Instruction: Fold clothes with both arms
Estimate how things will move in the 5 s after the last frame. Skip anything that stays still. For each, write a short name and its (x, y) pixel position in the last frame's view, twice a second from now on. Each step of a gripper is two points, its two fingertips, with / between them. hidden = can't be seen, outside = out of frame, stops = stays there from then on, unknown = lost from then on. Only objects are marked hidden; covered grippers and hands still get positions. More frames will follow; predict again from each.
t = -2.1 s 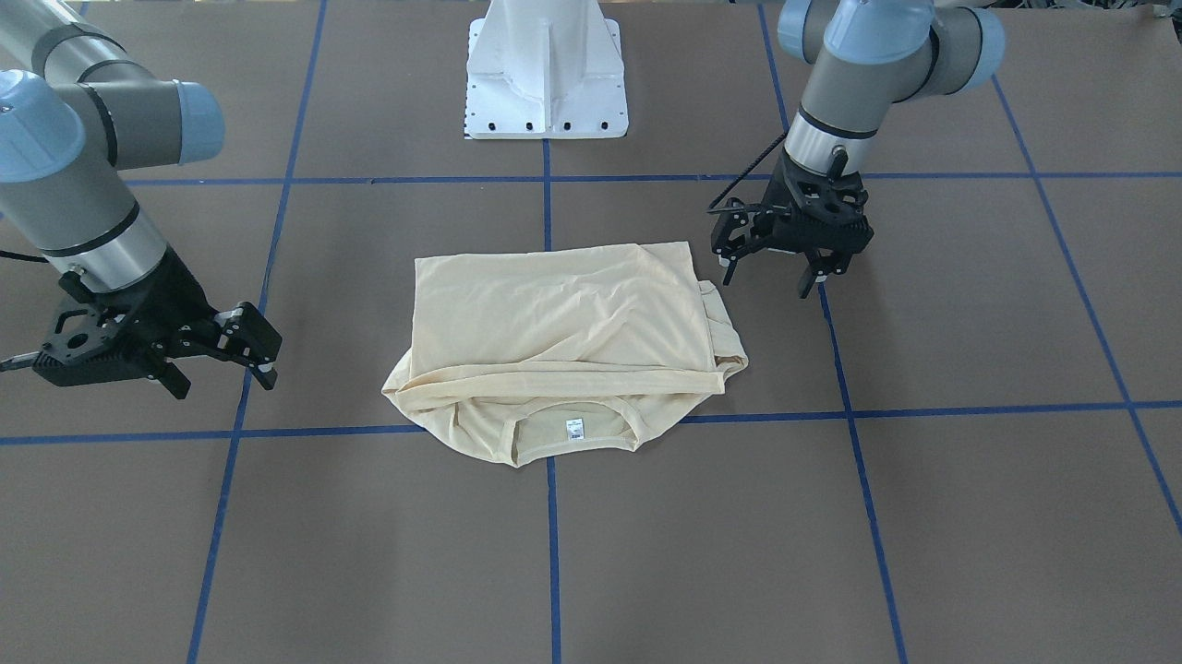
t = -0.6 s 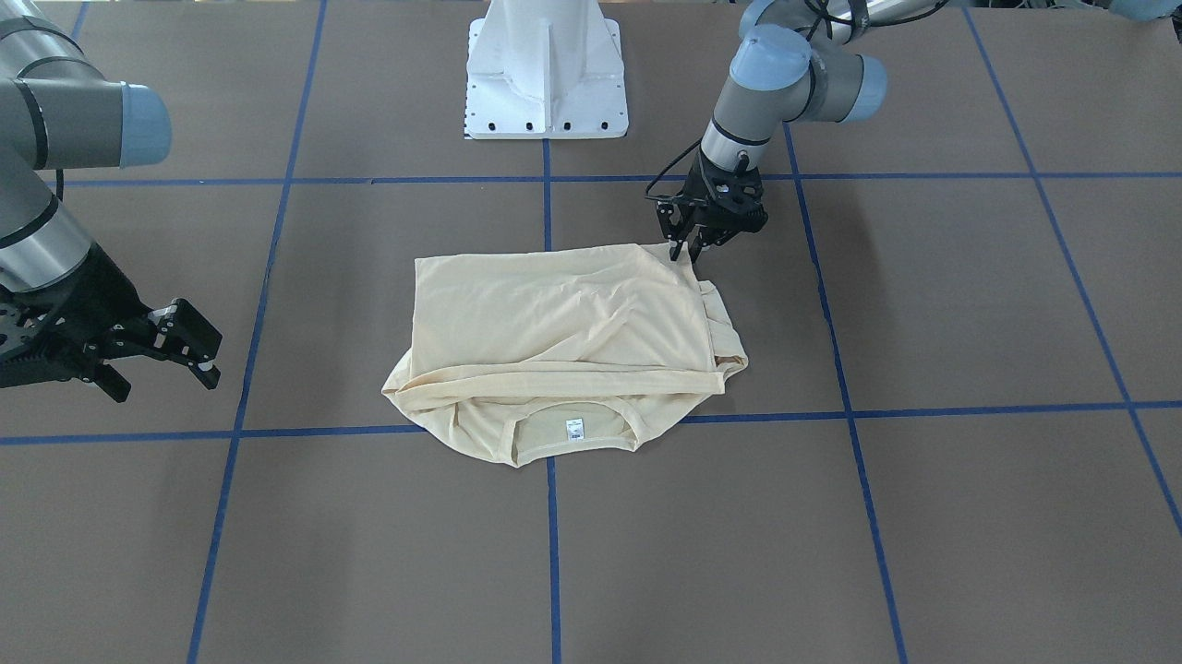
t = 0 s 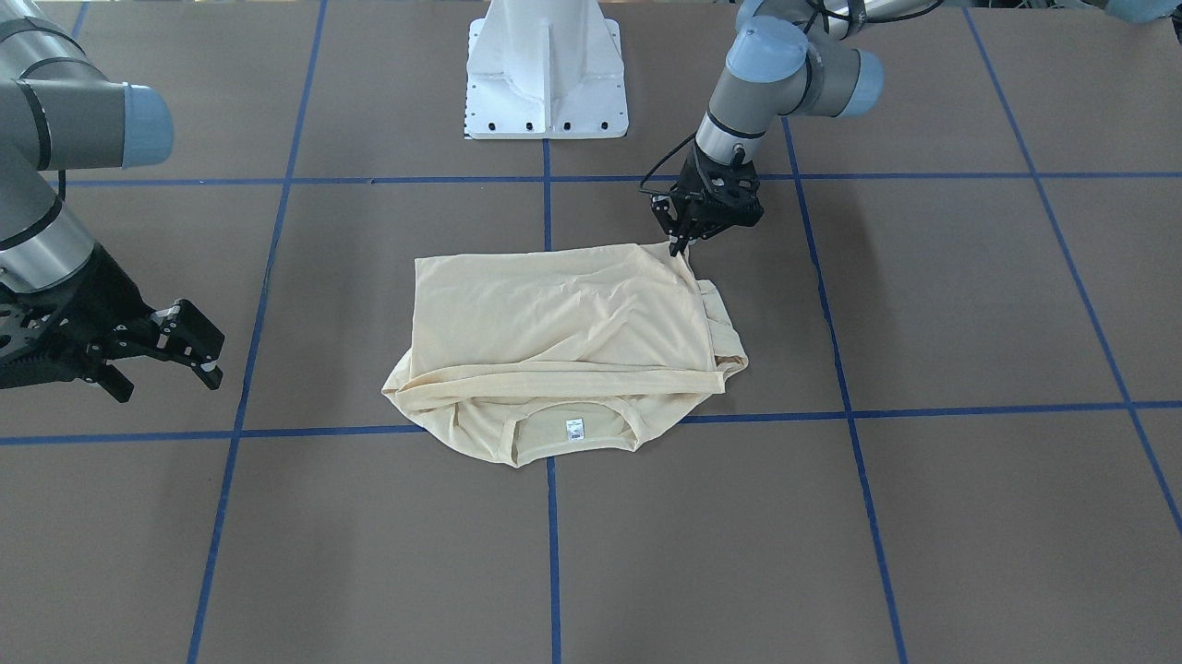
cream T-shirt: (565, 349) (588, 380) (611, 412) (631, 439) (639, 446) stops
robot's left gripper: (675, 256)/(674, 255) (732, 314)/(732, 313) (786, 443)/(785, 443) (780, 550)/(777, 550) (848, 542)/(784, 531) (873, 513)/(795, 496) stops
robot's right gripper: (217, 384)/(134, 396) (223, 384)/(141, 396) (235, 381)/(154, 392) (308, 373)/(231, 382) (467, 368)/(396, 369) (544, 389)/(480, 384) (535, 393)/(490, 390) (534, 401)/(498, 398) (523, 400)/(514, 399) (502, 383)/(502, 383) (505, 356)/(505, 356)

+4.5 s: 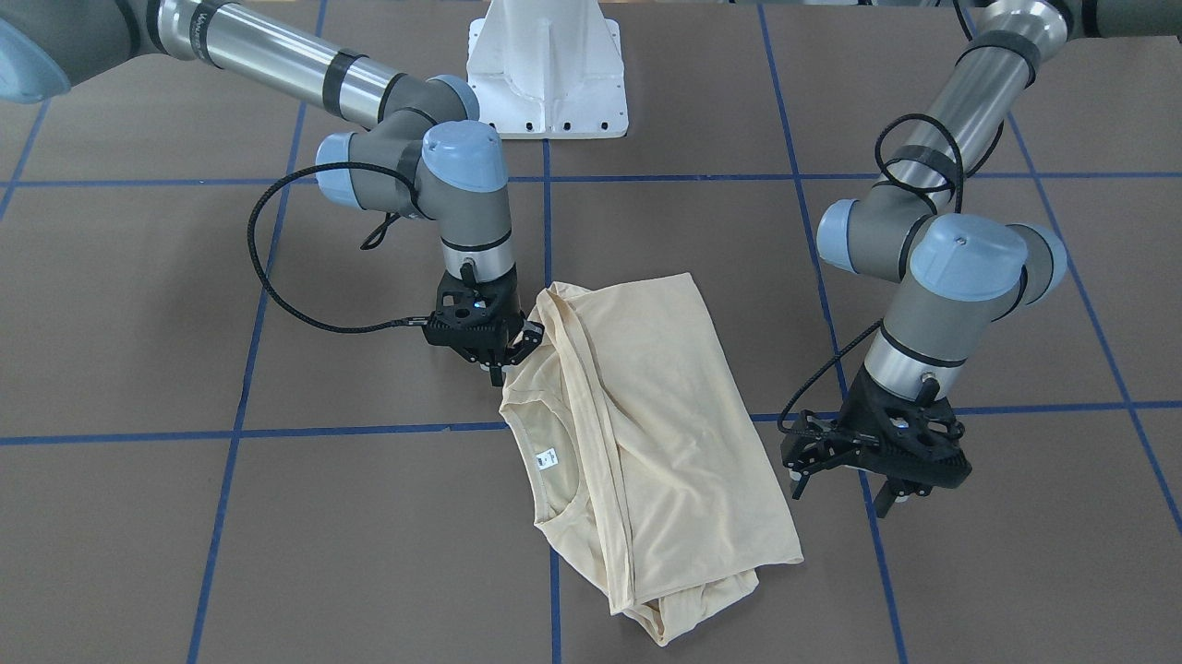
cream T-shirt: (641, 448) (641, 448) (641, 448) (641, 448) (641, 448) (641, 448) (630, 445) (594, 419) (559, 393) stops
robot's right gripper: (501, 383)/(501, 383) (505, 356)/(505, 356) (542, 379)/(495, 377) (534, 393)/(484, 391) (533, 399)/(490, 397) (523, 403)/(503, 402) (513, 395)/(512, 395) (467, 336)/(466, 336) (455, 295)/(447, 296) (528, 301)/(477, 300) (555, 326)/(492, 318)

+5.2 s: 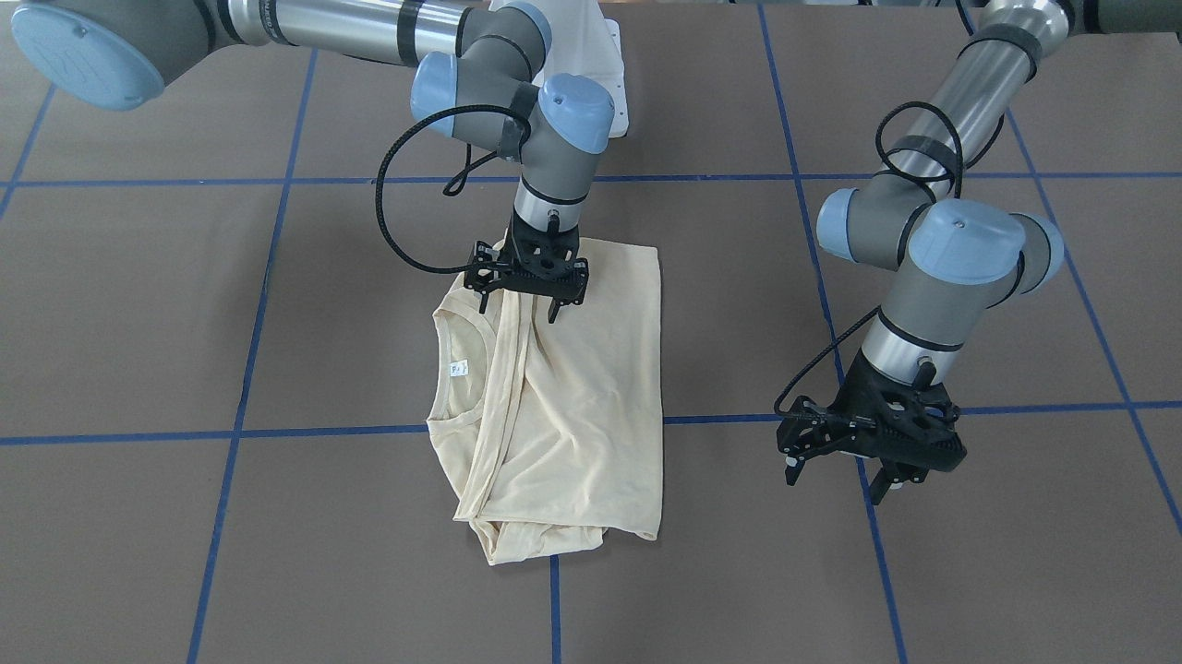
robot's left gripper: (867, 499)/(790, 481) (866, 499)/(790, 480) (866, 499)/(789, 480) (865, 499)/(788, 480) (856, 491)/(779, 471) (772, 396)/(707, 381) (682, 300)/(627, 290) (665, 278)/(622, 274) (654, 269)/(618, 265) (641, 267)/(625, 265) (632, 264)/(630, 264)
robot's right gripper: (548, 319)/(485, 311) (536, 302)/(475, 293) (536, 292)/(476, 282) (473, 284)/(412, 274) (428, 270)/(362, 260) (435, 266)/(361, 261) (427, 271)/(351, 268) (424, 271)/(348, 268) (423, 272)/(347, 268) (424, 272)/(348, 269) (458, 273)/(389, 266)

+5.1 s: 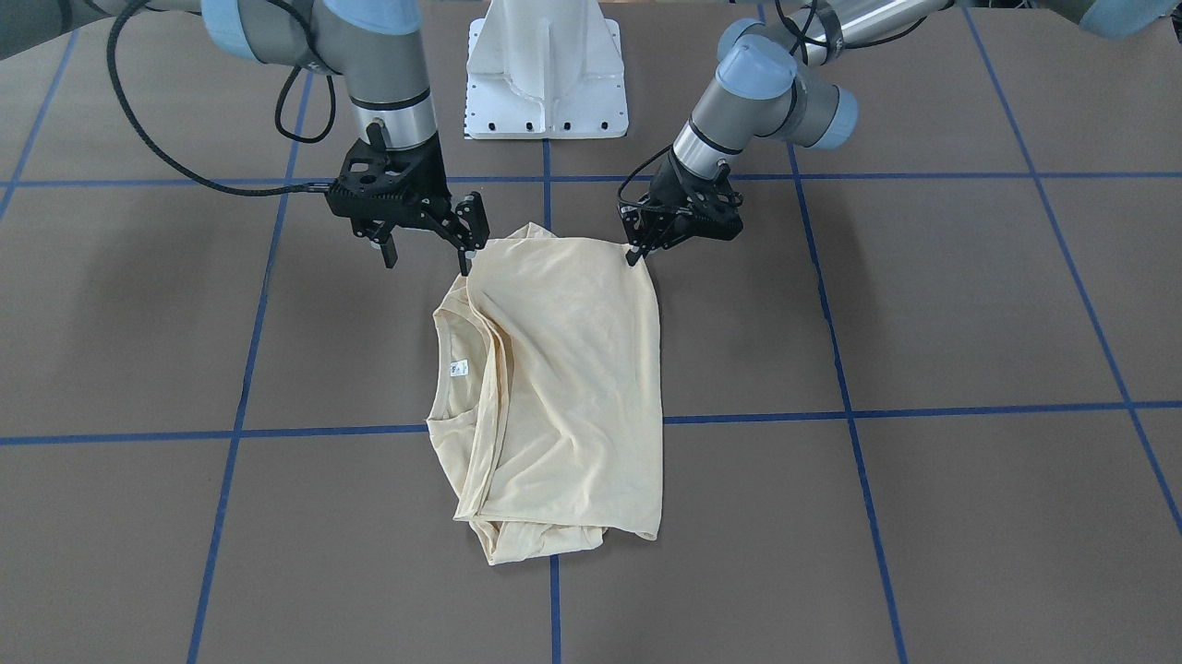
cream T-shirt: (556, 393) (556, 393) (556, 393) (556, 393) (560, 365) (564, 334) (563, 291) (562, 279) (564, 300) (568, 319) (574, 336)
robot's left gripper: (631, 264)/(630, 263) (630, 262)/(629, 262) (630, 262)/(629, 262) (630, 262)/(629, 262) (627, 260)/(626, 259) (620, 212)/(618, 211) (613, 124)/(612, 123) (618, 136)/(616, 135) (625, 182)/(623, 182) (655, 275)/(654, 275) (681, 337)/(680, 337)
robot's right gripper: (466, 273)/(399, 266) (498, 282)/(452, 271) (483, 302)/(449, 293) (480, 304)/(450, 297) (470, 300)/(469, 300) (473, 270)/(473, 269) (465, 186)/(465, 186) (466, 204)/(466, 204) (475, 257)/(474, 256) (488, 307)/(487, 307) (487, 356)/(486, 356)

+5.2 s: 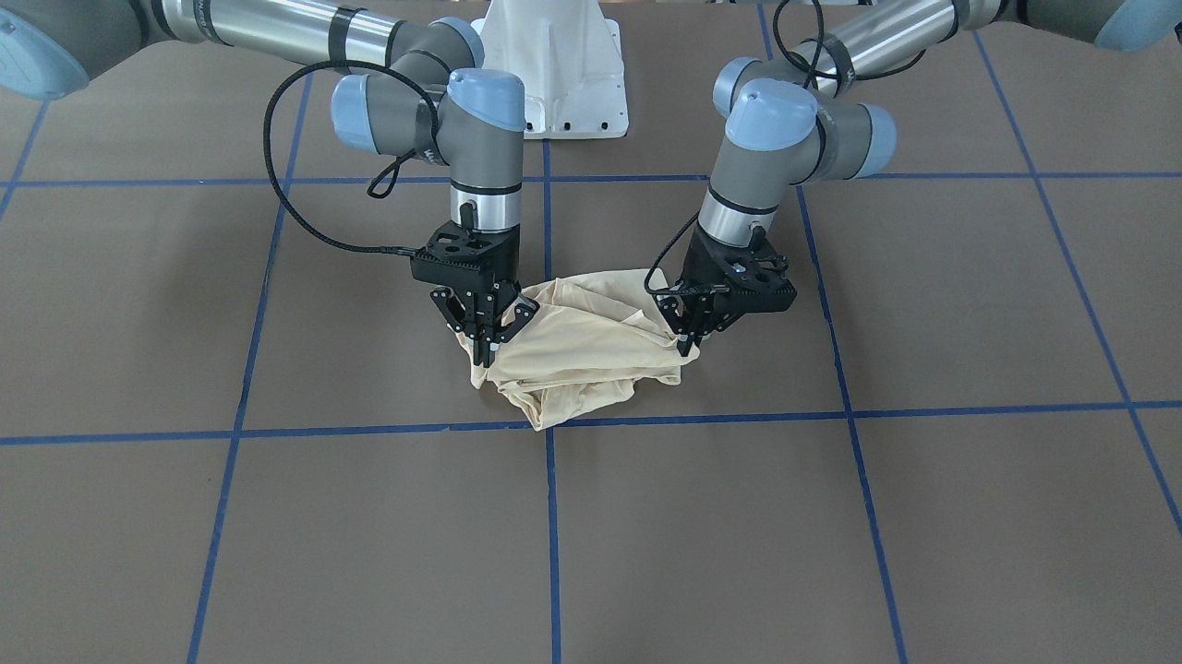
robot's left gripper: (685, 352)/(683, 352) (732, 360)/(677, 354) (778, 362)/(710, 348) (781, 363)/(713, 349) (782, 363)/(713, 349) (782, 363)/(713, 349) (780, 362)/(712, 349) (777, 355)/(709, 340) (810, 320)/(737, 300) (962, 281)/(874, 261) outside
robot's right gripper: (487, 365)/(482, 364) (546, 352)/(490, 343) (575, 309)/(510, 301) (578, 293)/(521, 292) (589, 300)/(542, 300) (555, 331)/(551, 331) (525, 398)/(524, 398) (576, 423)/(541, 426) (535, 405)/(456, 408) (313, 325)/(223, 335) outside

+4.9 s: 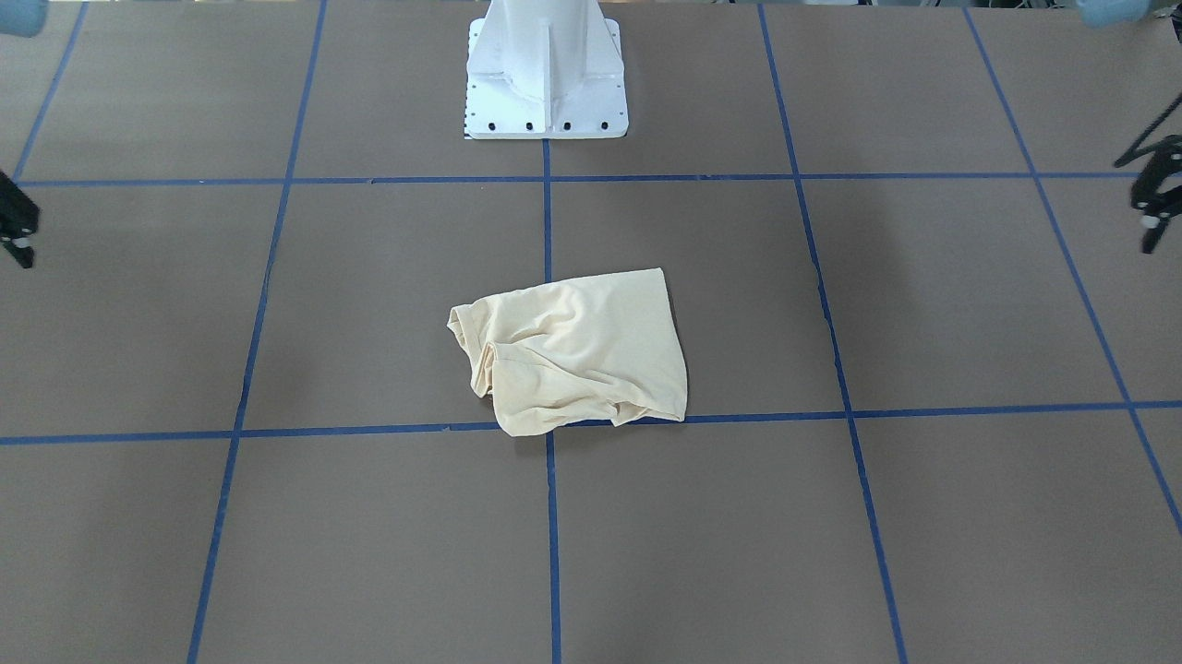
robot's left gripper: outside/(1143, 251) outside outside outside stops
robot's right gripper: (30, 263)/outside outside outside outside outside outside stops

